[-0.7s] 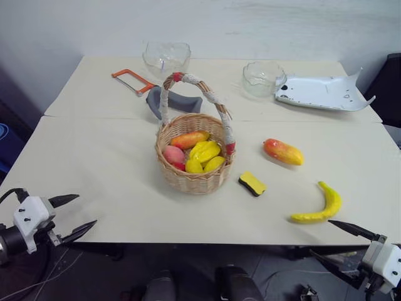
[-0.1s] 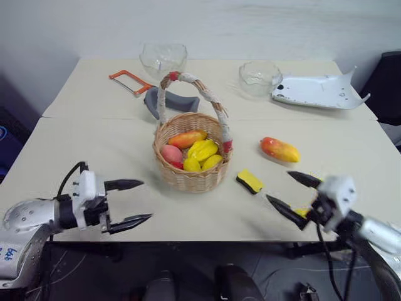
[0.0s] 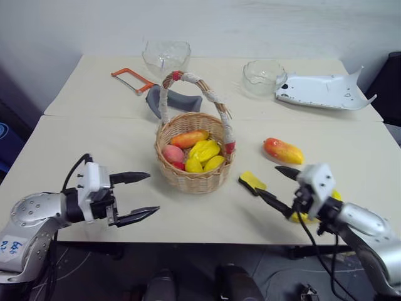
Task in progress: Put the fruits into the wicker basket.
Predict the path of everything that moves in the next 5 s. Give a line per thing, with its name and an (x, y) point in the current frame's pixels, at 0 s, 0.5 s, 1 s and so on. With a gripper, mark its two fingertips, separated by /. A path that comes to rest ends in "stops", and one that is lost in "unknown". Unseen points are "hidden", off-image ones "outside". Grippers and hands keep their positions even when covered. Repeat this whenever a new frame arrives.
yellow and black sponge: (252, 184) (250, 186) (266, 180) (334, 171) (376, 184) (372, 184) (371, 185) (371, 185) (371, 183) (366, 179) (372, 182)
yellow banana: (321, 206) (321, 205) (321, 204) (319, 202) (317, 199) (315, 198) (315, 198) (286, 193) (224, 154) (184, 151) (188, 163)
red and yellow mango: (283, 152) (283, 150) (283, 149) (280, 148) (278, 146) (276, 146) (276, 147) (277, 147) hidden (272, 142) (276, 144)
wicker basket with handle: (195, 145) (195, 144) (195, 144) (192, 144) (189, 144) (188, 144) (189, 144) (189, 144) (188, 140) (182, 141) (188, 142)
left gripper: (151, 175)/(160, 207) (168, 177)/(176, 211) (183, 175)/(190, 210) (188, 167)/(194, 201) (191, 167)/(196, 203) (179, 173)/(183, 208) (171, 177)/(176, 212) (158, 173)/(169, 204) (144, 163)/(159, 190) (137, 158)/(153, 184) (143, 157)/(156, 186)
right gripper: (274, 167)/(254, 188) (257, 175)/(242, 187) (262, 172)/(250, 178) (332, 162)/(319, 168) (381, 174)/(362, 177) (339, 191)/(332, 215) (306, 205)/(309, 231) (273, 195)/(270, 211) (214, 140)/(206, 152) (175, 119)/(164, 138) (224, 164)/(221, 196)

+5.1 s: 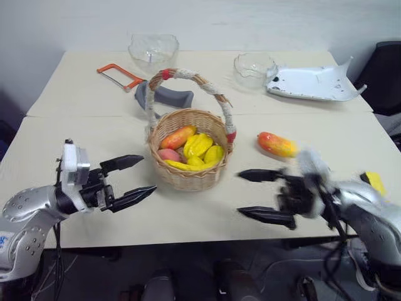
yellow and black sponge: (373, 184) hidden hidden (368, 178) hidden hidden (359, 174) stops
yellow banana: (190, 164) (186, 166) (185, 166) (187, 165) (187, 166) (185, 167) (181, 169) (180, 170) (243, 135) (259, 135) (274, 135)
red and yellow mango: (278, 145) (270, 144) (267, 144) (269, 159) (239, 168) (191, 156) (169, 152) (169, 153) (237, 113) (255, 114) (273, 116)
wicker basket with handle: (190, 142) (185, 144) (184, 144) (187, 143) (187, 143) (184, 144) (180, 145) (179, 146) (259, 108) (272, 112) (284, 116)
left gripper: (145, 157)/(157, 187) (155, 152)/(166, 182) (160, 151)/(172, 182) (158, 157)/(172, 186) (144, 163)/(160, 190) (131, 166)/(148, 191) (133, 159)/(151, 184) (140, 155)/(157, 179) (155, 150)/(169, 174) (151, 161)/(162, 186) (147, 172)/(155, 197)
right gripper: (237, 174)/(236, 209) (295, 157)/(278, 182) (296, 146)/(279, 164) (269, 153)/(263, 170) (257, 167)/(254, 190) (235, 163)/(232, 191) (222, 138)/(218, 164) (206, 130)/(205, 138) (292, 105)/(288, 112) (326, 124)/(310, 139) (361, 144)/(332, 166)

